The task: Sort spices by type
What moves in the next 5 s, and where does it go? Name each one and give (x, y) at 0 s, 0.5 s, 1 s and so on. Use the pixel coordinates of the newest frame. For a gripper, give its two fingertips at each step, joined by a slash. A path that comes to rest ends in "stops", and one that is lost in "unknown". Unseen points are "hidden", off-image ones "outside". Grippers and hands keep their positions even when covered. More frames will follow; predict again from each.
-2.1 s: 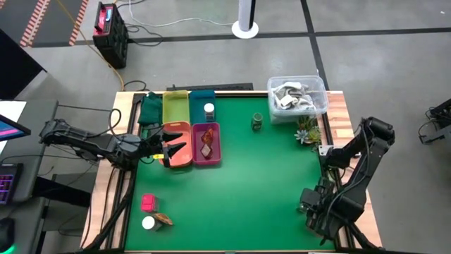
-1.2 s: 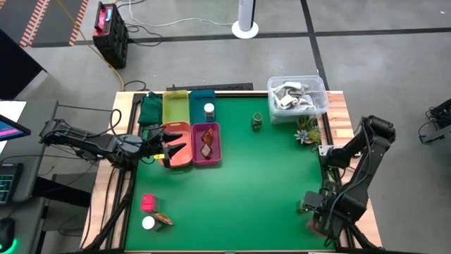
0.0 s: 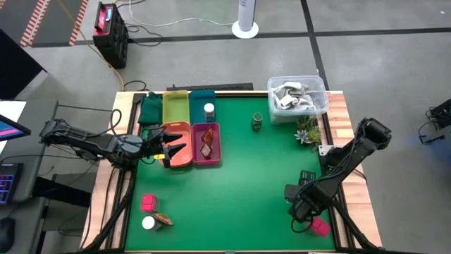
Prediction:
green-capped spice bottle: hidden hidden hidden hidden hidden (224, 115) (224, 115) (224, 115) (221, 116) (190, 103) (178, 102)
robot's left gripper: (183, 136)/(186, 144) (183, 136)/(186, 144) (178, 123)/(183, 132) (188, 118)/(192, 128) (206, 117)/(209, 128) (225, 112)/(228, 126) (227, 113)/(229, 122) (226, 114)/(228, 123) (219, 112)/(222, 120) (191, 100)/(196, 107) (174, 99)/(181, 104)
robot's right gripper: (300, 202)/(301, 189) (300, 201)/(301, 190) (273, 168)/(273, 158) (250, 142)/(250, 132) (230, 124)/(229, 114) (229, 124)/(227, 113) (230, 123)/(228, 112) (228, 124)/(227, 112) (244, 116)/(244, 104) (245, 117)/(247, 105) (244, 125)/(246, 114)

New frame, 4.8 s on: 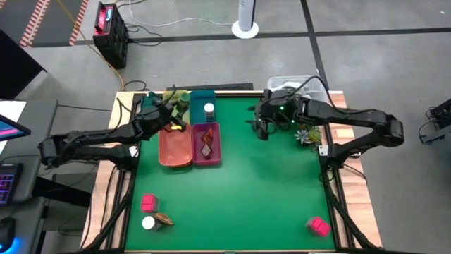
green-capped spice bottle: (181, 104) (173, 99) (178, 102) (178, 102) (179, 101) (180, 99) (178, 98) (180, 105) (180, 109) stops
robot's left gripper: (180, 101)/(186, 106) (170, 97)/(178, 101) (176, 100)/(183, 104) (175, 101)/(182, 105) (175, 95)/(182, 99) (179, 97)/(184, 102) (176, 98)/(182, 101) (178, 98)/(185, 103) (179, 95)/(186, 100) (174, 97)/(183, 101) (176, 97)/(186, 101)
robot's right gripper: (245, 121)/(247, 109) (240, 133)/(241, 121) (240, 134)/(242, 123) (240, 135)/(241, 123) (240, 135)/(242, 124) (241, 136)/(242, 124) (241, 136)/(242, 125) (241, 136)/(242, 125) (241, 136)/(242, 125) (244, 133)/(246, 122) (243, 140)/(244, 129)

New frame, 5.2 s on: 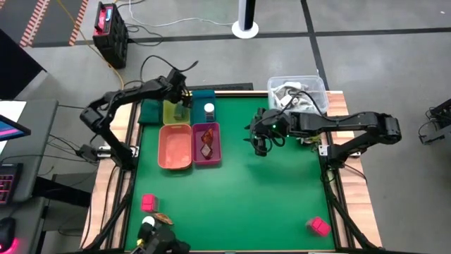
green-capped spice bottle: (180, 110) (180, 110) (177, 110) (175, 111) (176, 111) (175, 111) (176, 106) (176, 100) (178, 101) (181, 102) (182, 102)
robot's left gripper: (179, 97)/(188, 101) (178, 98)/(188, 103) (178, 102)/(185, 106) (175, 103)/(184, 108) (178, 106)/(185, 110) (178, 105)/(184, 110) (179, 91)/(184, 95) (175, 92)/(182, 97) (177, 93)/(183, 97) (182, 95)/(188, 99) (182, 97)/(188, 102)

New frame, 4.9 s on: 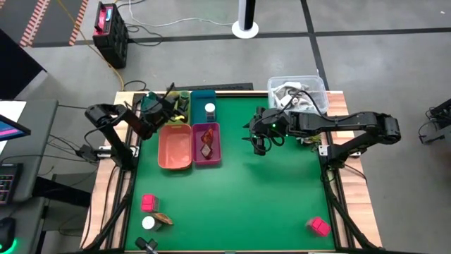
robot's right gripper: (242, 138)/(243, 127) (242, 138)/(243, 127) (242, 138)/(243, 127) (242, 138)/(243, 127) (221, 117)/(222, 107) (195, 102)/(198, 92) (190, 89)/(194, 81) (189, 89)/(192, 82) (182, 96)/(183, 92) (191, 87)/(192, 83) (195, 93)/(196, 90)

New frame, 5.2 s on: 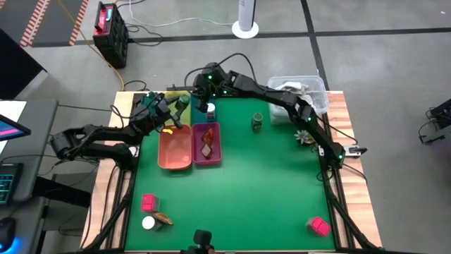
robot's left gripper: (182, 97)/(188, 104) (183, 97)/(188, 104) (185, 99)/(190, 107) (185, 99)/(190, 107) (185, 99)/(190, 106) (184, 99)/(189, 106) (181, 96)/(187, 103) (175, 94)/(181, 99) (174, 93)/(181, 96) stops
robot's right gripper: (193, 94)/(194, 91) (187, 97)/(188, 94) (188, 97)/(189, 93) (186, 101)/(187, 97) (185, 102)/(186, 99) (185, 100)/(186, 97) (192, 97)/(193, 93) (198, 93)/(199, 89) (200, 100)/(200, 97) (202, 103)/(202, 99) (208, 97)/(209, 93)

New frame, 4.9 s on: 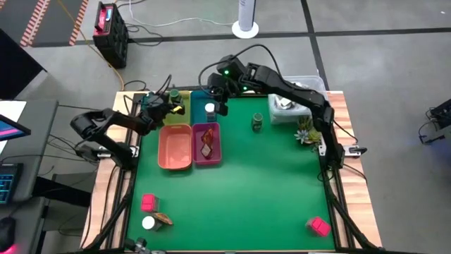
green-capped spice bottle: (257, 122) (257, 122) hidden hidden hidden (257, 122) (249, 120) (234, 115) (220, 115) (213, 117) (211, 119)
robot's left gripper: (171, 93)/(181, 96) (174, 92)/(184, 98) (181, 109)/(188, 119) (181, 111)/(188, 121) (177, 101)/(186, 110) (178, 103)/(186, 112) (179, 105)/(187, 115) (186, 112)/(192, 123) (198, 114)/(203, 125) (213, 109)/(218, 121) (216, 111)/(220, 120)
robot's right gripper: (207, 98)/(207, 95) (225, 91)/(226, 87) (245, 107)/(246, 103) (257, 128)/(256, 124) (257, 125)/(256, 112) (258, 126)/(258, 113) (262, 126)/(261, 117) (244, 115)/(242, 105) (224, 117)/(222, 106) (222, 120)/(220, 109) (221, 122)/(219, 111)

